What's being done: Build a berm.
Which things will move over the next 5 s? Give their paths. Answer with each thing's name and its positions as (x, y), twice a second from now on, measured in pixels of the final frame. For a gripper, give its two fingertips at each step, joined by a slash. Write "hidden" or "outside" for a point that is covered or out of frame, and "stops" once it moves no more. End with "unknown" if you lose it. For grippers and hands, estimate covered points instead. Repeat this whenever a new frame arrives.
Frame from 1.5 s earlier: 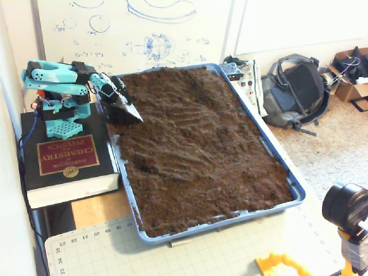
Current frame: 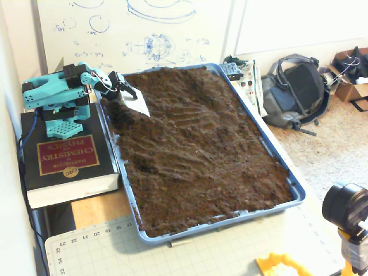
metal scoop blade: (136, 101) (128, 101) (119, 102) (117, 101) (117, 100) (116, 99) (119, 99) (124, 97) (133, 96) (141, 91) (147, 83)
robot gripper: (133, 100)/(137, 98) (126, 100)/(130, 98) (119, 100)/(123, 98) (117, 99)/(121, 98) (116, 98)/(120, 97) (116, 97)/(120, 96) (119, 98)/(123, 97) (124, 97)/(128, 95) (133, 95)/(137, 94) (140, 90)/(144, 88) (146, 81)/(150, 79)

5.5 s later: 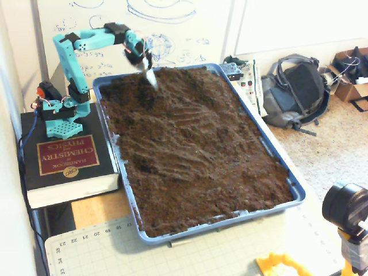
metal scoop blade: (148, 76) (125, 95) (124, 104) (126, 111) (135, 108) (145, 101) (146, 99) (145, 97) (141, 94) (136, 90) (135, 102)
robot gripper: (147, 74)/(151, 71) (124, 94)/(128, 93) (124, 102)/(128, 102) (126, 109)/(130, 109) (135, 107)/(139, 107) (145, 101)/(149, 100) (146, 99)/(150, 98) (145, 96)/(149, 95) (140, 92)/(144, 91) (136, 89)/(140, 87) (135, 101)/(139, 99)

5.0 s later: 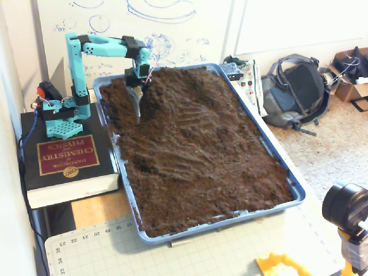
metal scoop blade: (135, 102) (137, 115) (136, 122) (141, 126) (147, 127) (153, 124) (155, 117) (151, 106) (147, 95) (146, 110) (150, 130)
robot gripper: (135, 101)/(139, 99) (136, 113)/(140, 113) (136, 121)/(140, 121) (141, 124)/(145, 124) (147, 125)/(151, 125) (153, 122)/(157, 122) (155, 115)/(159, 115) (150, 105)/(154, 104) (146, 94)/(150, 93) (145, 108)/(149, 108) (149, 128)/(154, 128)

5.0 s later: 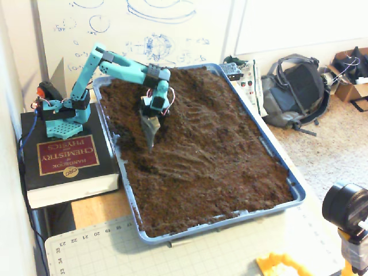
metal scoop blade: (150, 130) (144, 137) (147, 138) (153, 137) (159, 136) (162, 134) (165, 132) (166, 123) (165, 104) (173, 83) (180, 77)
robot gripper: (149, 128)/(154, 128) (144, 135)/(148, 135) (147, 136)/(151, 136) (153, 135)/(157, 135) (159, 135)/(163, 135) (162, 132)/(166, 132) (164, 130)/(168, 130) (166, 121)/(170, 120) (165, 102)/(169, 101) (172, 80)/(176, 78) (178, 75)/(182, 72)

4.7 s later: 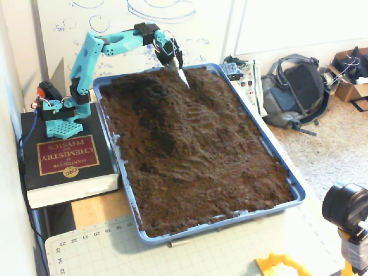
metal scoop blade: (179, 74) (180, 80) (182, 85) (183, 90) (180, 94) (179, 92) (187, 87) (195, 83) (192, 89) (188, 99) (183, 109)
robot gripper: (177, 71)/(181, 68) (179, 77)/(182, 74) (180, 82)/(184, 79) (181, 88)/(184, 85) (178, 92)/(182, 89) (178, 90)/(181, 88) (184, 85)/(188, 83) (191, 80)/(195, 77) (190, 87)/(193, 85) (186, 97)/(190, 95) (183, 108)/(187, 105)

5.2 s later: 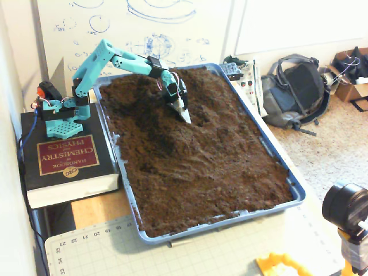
metal scoop blade: (181, 111) (187, 92) (208, 81) (203, 113) (203, 127) (204, 129) (196, 129) (182, 128) (183, 113) (174, 100) (151, 95)
robot gripper: (181, 110)/(185, 108) (186, 89)/(190, 87) (204, 79)/(208, 77) (202, 111)/(206, 109) (202, 126)/(206, 123) (201, 127)/(206, 125) (194, 128)/(198, 126) (182, 127)/(186, 125) (181, 111)/(185, 109) (170, 98)/(175, 96) (149, 93)/(153, 90)

